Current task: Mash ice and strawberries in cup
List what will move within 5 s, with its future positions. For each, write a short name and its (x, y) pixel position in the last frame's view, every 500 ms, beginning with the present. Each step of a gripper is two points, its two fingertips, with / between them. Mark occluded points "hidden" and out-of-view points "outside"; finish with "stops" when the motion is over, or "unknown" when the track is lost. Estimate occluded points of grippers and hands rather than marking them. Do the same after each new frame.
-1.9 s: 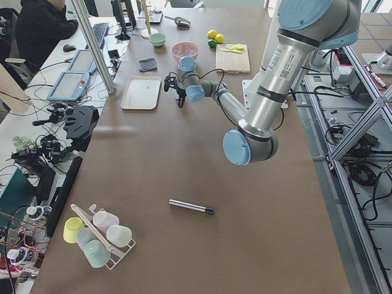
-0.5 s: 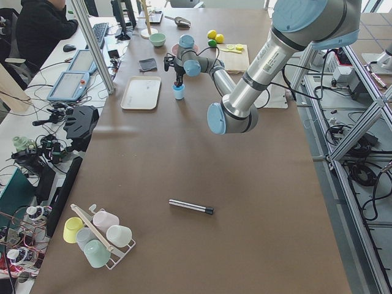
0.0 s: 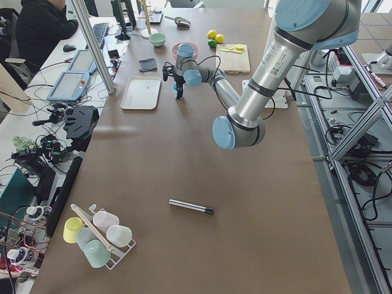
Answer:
steel muddler with black tip: (191, 206) (191, 206) (191, 206) (191, 206) (191, 206) (190, 205) (178, 190) (167, 169) (158, 131) (150, 93) (156, 74)
robot's left gripper: (178, 99)/(178, 88) (170, 132)/(172, 120) (162, 190)/(168, 174) (167, 211)/(172, 194) (170, 211)/(176, 195) (175, 208)/(179, 197) (174, 201)/(176, 196) (143, 159)/(146, 155) (119, 113)/(122, 109) (127, 77)/(129, 73) (150, 68)/(152, 64)

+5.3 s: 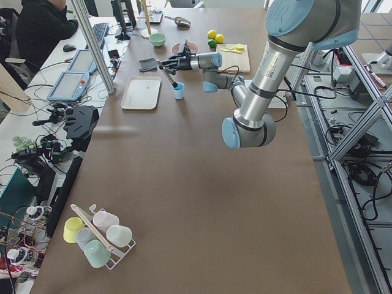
steel muddler with black tip: (167, 73) (171, 75) (170, 73) (169, 71) (167, 69) (170, 73) (171, 73) (168, 80) (163, 100) (158, 121) (170, 157)
robot's left gripper: (159, 68)/(161, 64) (164, 68)/(165, 65) (165, 71)/(166, 68) (165, 74)/(166, 70) (161, 64)/(162, 60) (162, 68)/(163, 65) (165, 72)/(166, 68) (162, 57)/(163, 54) (154, 77)/(155, 73) (149, 124)/(149, 119) (158, 177)/(159, 172)

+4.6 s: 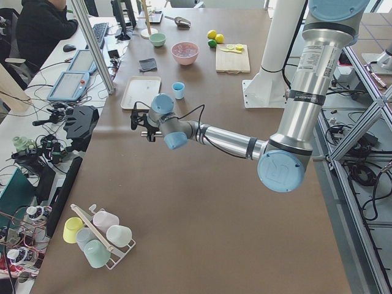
steel muddler with black tip: (160, 135) (173, 163) (186, 192) (193, 205) stops
robot's left gripper: (149, 137)/(149, 132) (163, 187)/(164, 181) (177, 204)/(178, 199) (177, 209)/(179, 194) (153, 202)/(157, 182) (135, 199)/(138, 176) (147, 196)/(150, 174) (146, 201)/(150, 178) (151, 205)/(155, 182) (159, 206)/(162, 184) (160, 210)/(164, 188)

